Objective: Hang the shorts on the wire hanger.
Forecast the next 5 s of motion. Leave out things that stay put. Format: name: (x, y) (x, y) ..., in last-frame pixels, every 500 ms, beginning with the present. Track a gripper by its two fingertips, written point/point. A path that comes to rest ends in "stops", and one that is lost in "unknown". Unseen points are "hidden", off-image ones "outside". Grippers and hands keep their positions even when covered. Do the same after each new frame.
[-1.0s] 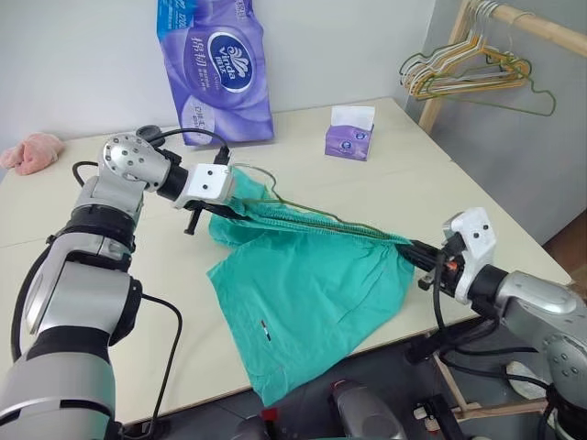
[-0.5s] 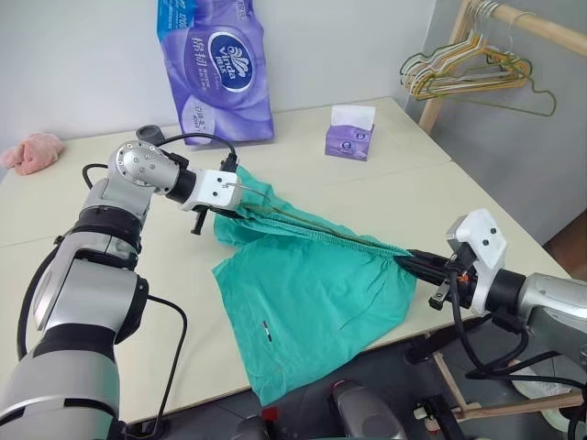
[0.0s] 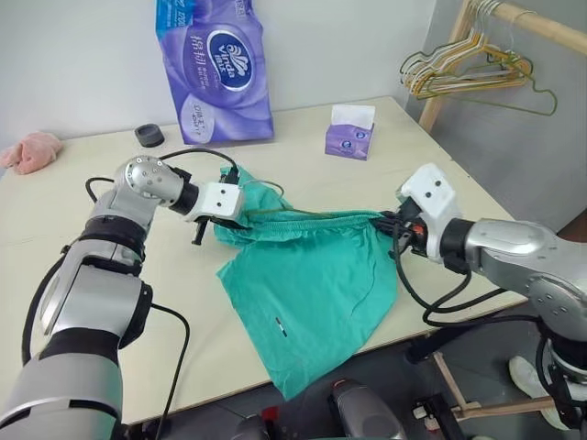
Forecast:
teal shorts: (303, 277) (308, 275) (320, 264) (327, 254) (323, 246) (322, 245) (321, 248) (319, 248) (324, 253) (332, 260) (341, 268)
green wire hanger: (295, 214) (291, 221) (294, 223) (299, 222) (301, 223) (302, 224) (302, 226) (308, 218) (318, 217) (330, 217) (342, 218)
left gripper: (252, 225)/(250, 229) (255, 234)/(253, 238) (267, 233)/(265, 237) (270, 229)/(269, 233) (271, 230)/(269, 233) (271, 230)/(270, 234) (272, 231)/(270, 235) (269, 209)/(274, 228) (264, 195)/(269, 222) (257, 187)/(264, 215) (251, 179)/(259, 208)
right gripper: (371, 216)/(369, 221) (347, 216)/(344, 221) (337, 217)/(335, 222) (346, 210)/(331, 248) (390, 226)/(373, 258) (379, 227)/(366, 248) (354, 232)/(349, 243) (348, 232)/(346, 238) (358, 233)/(356, 239) (374, 237)/(371, 242) (389, 240)/(386, 246)

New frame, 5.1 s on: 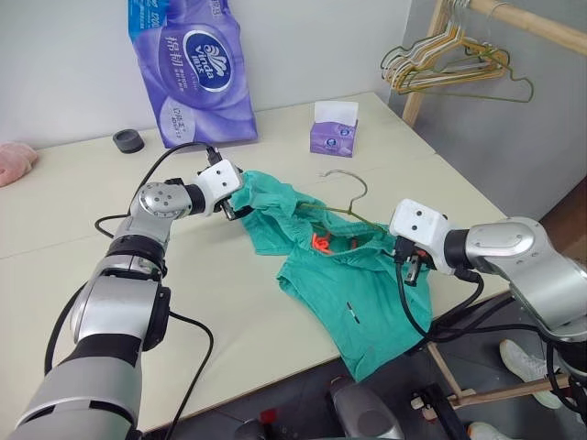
teal shorts: (343, 269) (401, 266) (471, 261) (532, 257) (542, 260) (552, 264) (561, 277) (555, 293) (551, 303) (542, 303) (537, 285)
left gripper: (249, 178)/(258, 206) (292, 191)/(293, 227) (342, 209)/(333, 253) (388, 224)/(371, 276) (423, 209)/(405, 266) (457, 194)/(440, 255) (483, 185)/(466, 250) (489, 187)/(470, 253) (498, 189)/(476, 257) (501, 192)/(477, 261) (482, 186)/(462, 253)

